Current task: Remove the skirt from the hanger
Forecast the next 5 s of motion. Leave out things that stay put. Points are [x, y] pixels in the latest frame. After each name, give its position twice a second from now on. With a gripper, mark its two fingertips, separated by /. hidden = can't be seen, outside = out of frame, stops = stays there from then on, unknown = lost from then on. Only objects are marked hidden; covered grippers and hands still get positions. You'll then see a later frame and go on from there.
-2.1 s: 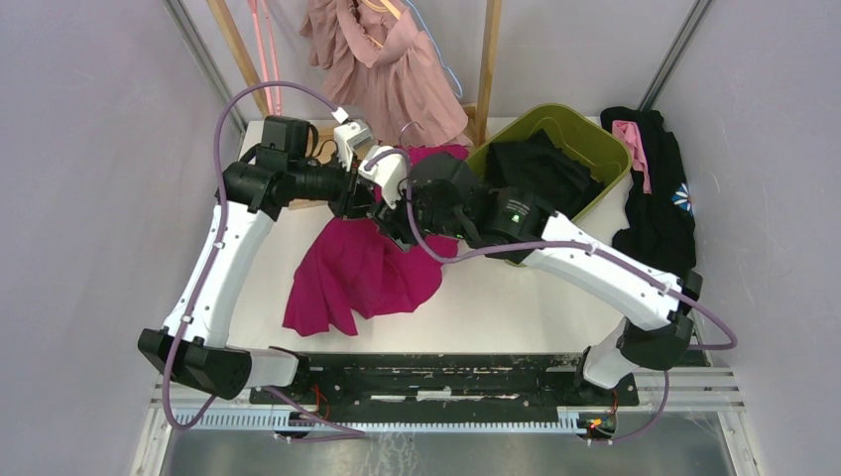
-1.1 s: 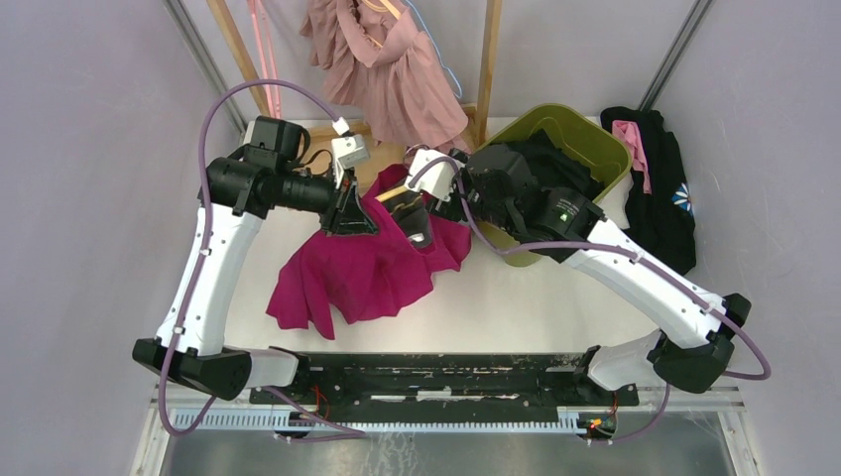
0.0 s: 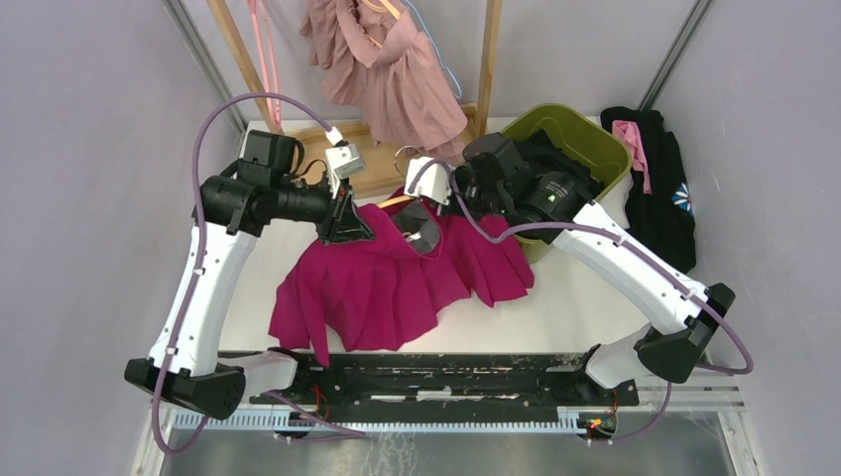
magenta pleated skirt: [392, 274] [397, 262] [402, 251] [405, 249] [405, 260] [405, 270] [414, 271] [424, 270] [415, 254] [403, 232] [400, 230]
yellow wavy hanger: [401, 206] [400, 198] [399, 190] [400, 189] [404, 198] [409, 206] [413, 206] [415, 203] [399, 192] [383, 178] [382, 178]
robot's left gripper: [374, 232]/[375, 235] [347, 188]/[362, 201] [337, 179]/[362, 209] [388, 156]/[399, 181] [403, 164]/[410, 187] [405, 195]/[411, 216] [419, 217]/[420, 222] [407, 203]/[408, 205] [397, 180]/[399, 182] [386, 166]/[387, 167] [387, 164]/[388, 166]
robot's right gripper: [449, 198]/[449, 194] [457, 180]/[459, 176] [466, 179]/[468, 175] [460, 191]/[461, 187] [456, 206]/[458, 202] [456, 205]/[458, 201] [460, 207]/[462, 203] [453, 190]/[454, 185] [451, 178]/[466, 153] [440, 159]/[460, 134] [395, 185]/[412, 160]

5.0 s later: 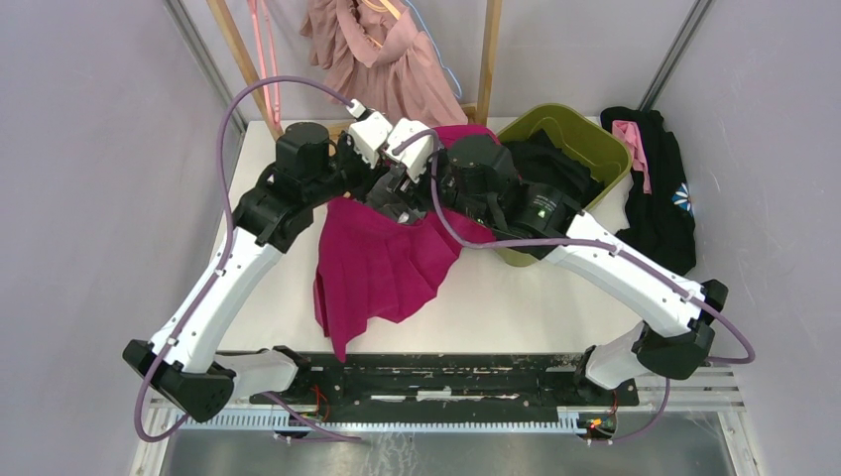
magenta pleated skirt: [399, 230] [400, 232] [394, 232] [389, 229] [381, 229] [371, 226] [371, 230] [387, 238] [468, 212] [528, 180] [550, 161]
yellow wavy hanger: [382, 178] [380, 177] [376, 174] [375, 173] [371, 173] [360, 167] [358, 126] [336, 97] [335, 88] [344, 95] [344, 108]
robot's left gripper: [387, 164]/[388, 166] [384, 173]/[385, 175] [369, 184]/[370, 186] [348, 195]/[350, 197] [349, 185]/[350, 186] [327, 181]/[329, 182] [336, 164]/[338, 166] [300, 113]/[303, 114] [293, 63]/[294, 64] [296, 93]/[298, 93] [282, 115]/[284, 115]
robot's right gripper: [395, 185]/[412, 159] [411, 159]/[411, 159] [432, 125]/[432, 125] [459, 114]/[459, 114] [469, 117]/[469, 117] [464, 117]/[464, 117] [463, 111]/[463, 111] [470, 148]/[470, 148] [518, 117]/[518, 117] outside outside

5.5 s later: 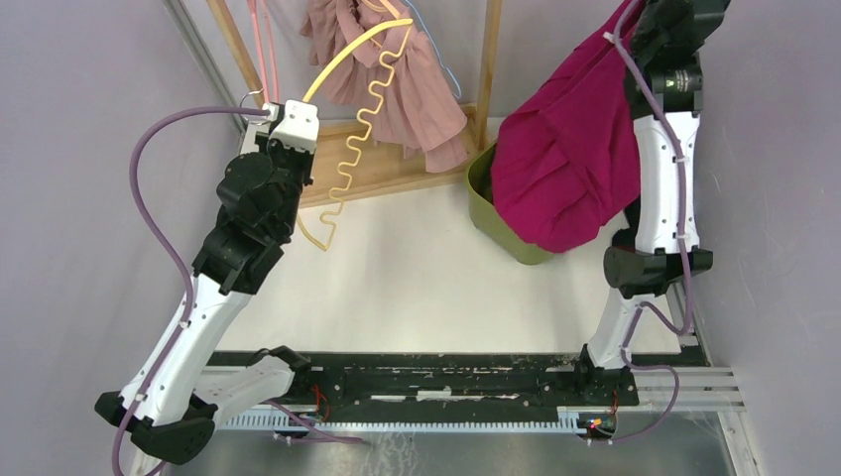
magenta pleated skirt: [573, 142] [588, 125] [575, 141] [569, 161] [568, 166] [566, 168] [564, 168] [560, 169] stops
yellow wavy hanger: [344, 121] [347, 123] [351, 126] [354, 128] [357, 129] [357, 129] [351, 128] [336, 126] [322, 123] [321, 111] [321, 99]
robot's left gripper: [293, 131]/[295, 131] [298, 132]/[299, 132] [300, 133]/[301, 133] [308, 134]/[309, 134] [307, 134]/[309, 134] [308, 135]/[310, 135] [303, 135]/[305, 135] [286, 137]/[287, 137] [273, 138]/[274, 138] [270, 126]/[271, 126] [281, 114]/[283, 114]
robot's right gripper: outside outside [527, 92]/[527, 92] [548, 132]/[548, 132] [476, 192]/[476, 192] [486, 189]/[486, 189] [498, 159]/[520, 159] [498, 147]/[526, 145] [495, 152]/[521, 149] [433, 171]/[455, 160] [346, 237]/[362, 217]

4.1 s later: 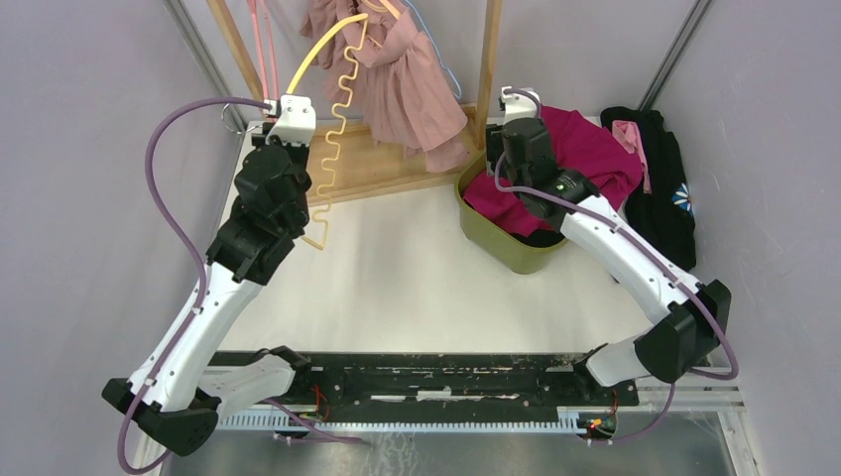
yellow wavy hanger: [322, 122] [321, 110] [320, 98] [308, 94] [295, 91] [293, 91] [299, 92] [303, 92] [304, 92] stops
robot's left gripper: [273, 137]/[274, 137] [271, 124]/[272, 124] [281, 112]/[283, 112] [276, 111]/[278, 111] [258, 107]/[260, 107] [259, 112]/[261, 112] [265, 110]/[267, 110] [268, 109]/[269, 109] [270, 110]/[272, 110] [270, 106]/[271, 106] [268, 99]/[269, 98]
robot's right gripper: [494, 152]/[519, 149] [422, 179]/[443, 166] [338, 243]/[353, 223] [317, 233]/[336, 213] [291, 226]/[315, 209] [328, 211]/[328, 211] [355, 220]/[374, 207] [338, 228]/[353, 214] [335, 220]/[349, 208] [327, 200]/[343, 189] [343, 173]/[345, 172]

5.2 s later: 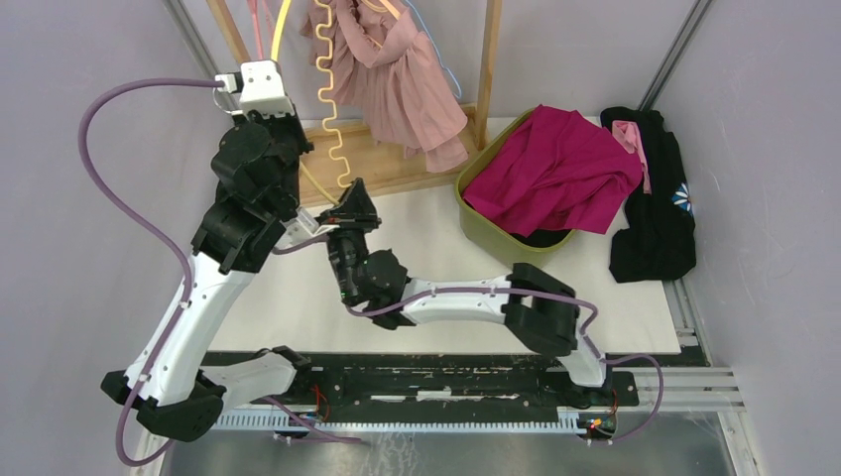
yellow wavy hanger: [306, 84] [311, 85] [300, 96] [320, 121] [341, 108] [347, 87] [338, 66] [330, 52] [342, 29] [346, 29] [351, 29]
robot's left gripper: [280, 103]/[282, 102] [304, 107]/[314, 107] [306, 139]/[322, 146] [305, 148]/[323, 159] [285, 155]/[302, 166] [282, 165]/[297, 176] [279, 171]/[295, 181] [278, 171]/[293, 181] [276, 169]/[292, 178] [289, 164]/[304, 172] [299, 162]/[313, 170]
robot's right gripper: [354, 178]/[356, 176] [365, 185]/[367, 182] [394, 172]/[396, 171] [412, 192]/[414, 191] [439, 179]/[441, 177] [445, 171]/[447, 169] [445, 171]/[447, 169] [425, 154]/[427, 152] [409, 128]/[411, 126] [399, 117]/[402, 116] [382, 108]/[384, 107]

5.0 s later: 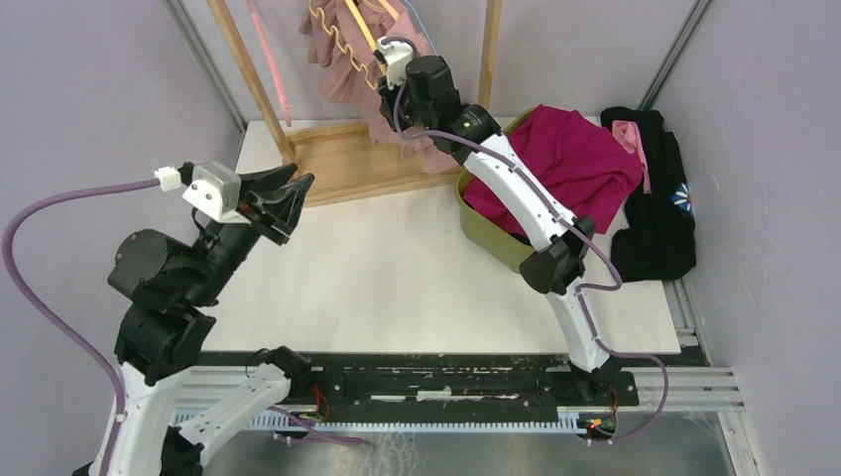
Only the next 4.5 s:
yellow wavy hanger: [351, 29] [351, 33] [358, 33] [357, 39] [355, 45] [356, 51] [357, 52] [338, 60] [313, 54] [306, 53]
robot's left gripper: [299, 162]/[313, 170] [345, 88]/[356, 92] [360, 66]/[374, 66] [358, 44]/[375, 41] [355, 40]/[374, 36] [371, 40]/[374, 39] [373, 32]/[377, 30] [346, 50]/[350, 50] [321, 27]/[324, 26] [309, 14]/[312, 13]
robot's right gripper: [382, 108]/[384, 106] [383, 123]/[385, 122] [384, 112]/[386, 111] [385, 119]/[387, 118] [390, 129]/[392, 127] [385, 135]/[387, 133] [381, 130]/[388, 123] [410, 131]/[433, 110] [429, 142]/[451, 123] [443, 140]/[465, 122]

